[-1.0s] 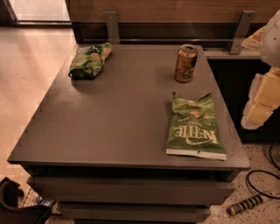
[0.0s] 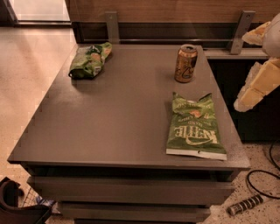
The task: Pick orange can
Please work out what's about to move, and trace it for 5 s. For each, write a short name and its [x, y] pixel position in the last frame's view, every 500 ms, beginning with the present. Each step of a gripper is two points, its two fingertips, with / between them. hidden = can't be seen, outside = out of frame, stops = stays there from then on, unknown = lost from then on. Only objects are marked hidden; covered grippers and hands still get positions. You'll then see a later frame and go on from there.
robot gripper: [238, 107]/[243, 38] [222, 94]/[238, 37] [201, 81]/[228, 36] [196, 78]/[224, 39] [190, 76]/[220, 41] [184, 74]/[215, 44] [178, 75]/[206, 48] [173, 74]/[197, 52] [171, 67]/[186, 55] [172, 66]/[183, 56] [171, 65]/[182, 56]

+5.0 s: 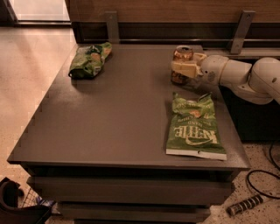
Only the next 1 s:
orange can: [182, 65] [183, 62] [186, 53]
robot gripper: [171, 65]/[182, 56] [172, 62]/[183, 52] [175, 55]/[186, 44]

